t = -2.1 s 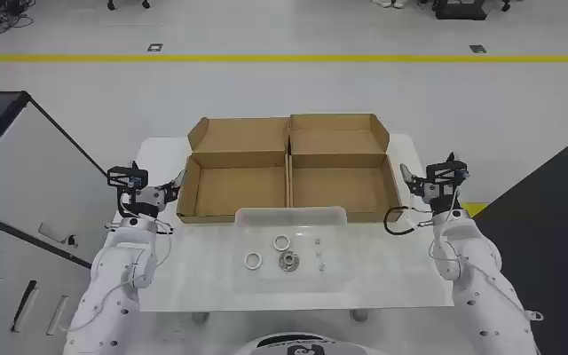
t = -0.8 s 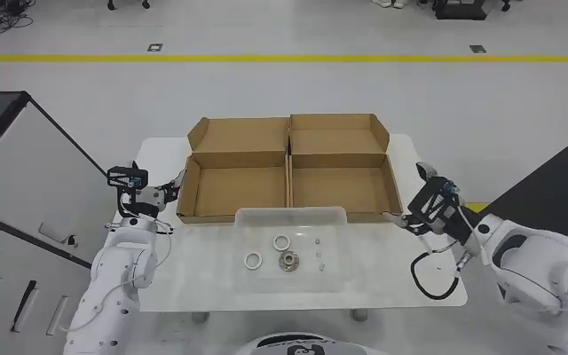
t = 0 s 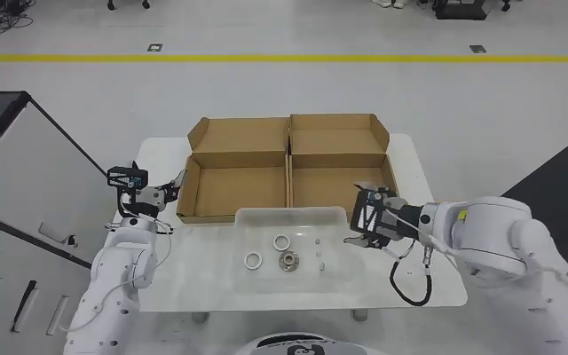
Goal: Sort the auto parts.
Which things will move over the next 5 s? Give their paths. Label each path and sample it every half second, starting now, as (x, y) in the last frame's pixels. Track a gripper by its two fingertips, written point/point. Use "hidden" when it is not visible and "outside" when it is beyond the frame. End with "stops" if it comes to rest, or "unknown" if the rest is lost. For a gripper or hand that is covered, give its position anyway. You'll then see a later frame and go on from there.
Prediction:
robot's right gripper: (344, 246)/(360, 183) (336, 265)/(342, 202) (341, 278)/(334, 216) (340, 275)/(329, 216) (335, 267)/(327, 209) (334, 275)/(324, 216) (329, 277)/(321, 222) (321, 274)/(315, 223) (322, 265)/(319, 239) (325, 269)/(322, 245) (324, 272)/(321, 248)

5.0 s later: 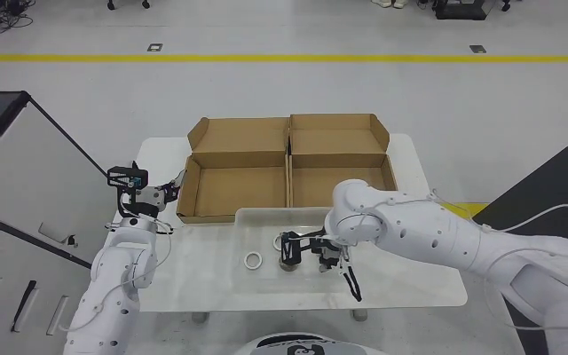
small silver bolt: (322, 267) (322, 267) (322, 267) (322, 267) (322, 268) (320, 268) (315, 265) (316, 255) (313, 248) (289, 235) (260, 234)
robot's right gripper: (324, 272)/(321, 248) (324, 274)/(322, 251) (325, 275)/(323, 253) (323, 275)/(322, 254) (323, 275)/(323, 254) (323, 265)/(323, 264) (316, 262)/(316, 261) (320, 249)/(320, 249) (313, 239)/(313, 239) (295, 237)/(294, 236) (258, 220)/(258, 219)

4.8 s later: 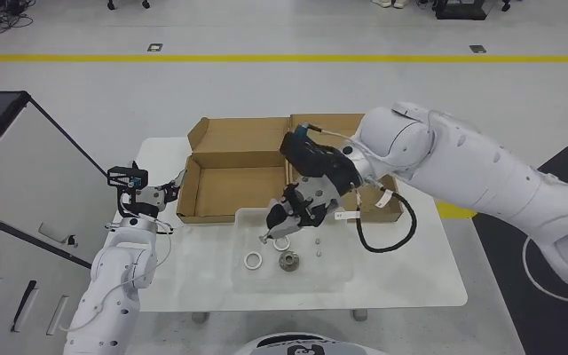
small silver bolt: (264, 239) (256, 227) (256, 227) (260, 214) (304, 217) (367, 233) (405, 218) (443, 204) (428, 207) (457, 189) (391, 179)
robot's right gripper: (267, 231)/(267, 231) (258, 218)/(257, 217) (258, 218)/(257, 217) (259, 207)/(258, 206) (297, 206)/(296, 205) (351, 220)/(349, 220) (355, 205)/(354, 204) (457, 196)/(455, 196) (360, 193)/(358, 192) (468, 184)/(466, 183) (377, 173)/(375, 172)

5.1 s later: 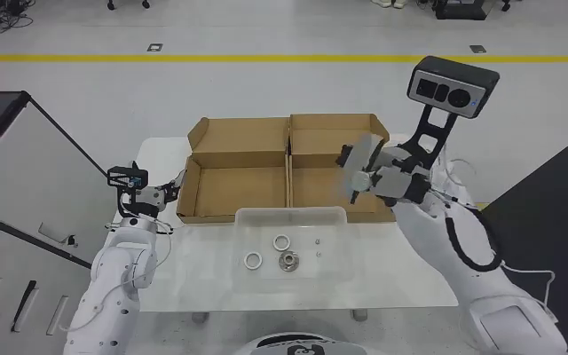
small silver bolt: (360, 181) (414, 198) (470, 189) (470, 189) (446, 181) (406, 169) (367, 156) (352, 165) (357, 180) (361, 187) (362, 191)
robot's right gripper: (354, 176)/(352, 175) (397, 192)/(396, 191) (446, 185)/(444, 184) (446, 185)/(444, 184) (402, 174)/(400, 173) (371, 155)/(371, 155) (353, 137)/(353, 137) (356, 163)/(356, 162) (361, 179)/(361, 178) (365, 181)/(365, 181) (365, 189)/(365, 188)

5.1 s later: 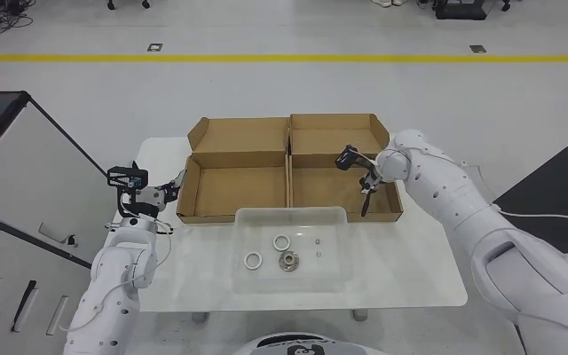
robot's right gripper: (365, 189)/(365, 189) (362, 194)/(368, 187) (357, 190)/(371, 172) (348, 195)/(371, 156) (334, 225)/(348, 174) (335, 243)/(340, 190) (334, 247)/(339, 195) (334, 230)/(335, 181) (333, 230)/(334, 181) (327, 247)/(327, 196) (327, 250)/(322, 198)

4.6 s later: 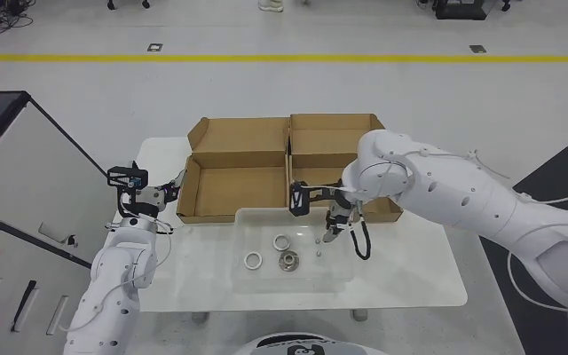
robot's right gripper: (327, 245)/(327, 195) (326, 251)/(321, 199) (324, 258)/(319, 206) (321, 265)/(317, 213) (323, 266)/(320, 216) (322, 258)/(321, 232) (322, 263)/(321, 237) (319, 265)/(320, 240) (320, 266)/(320, 242) stops

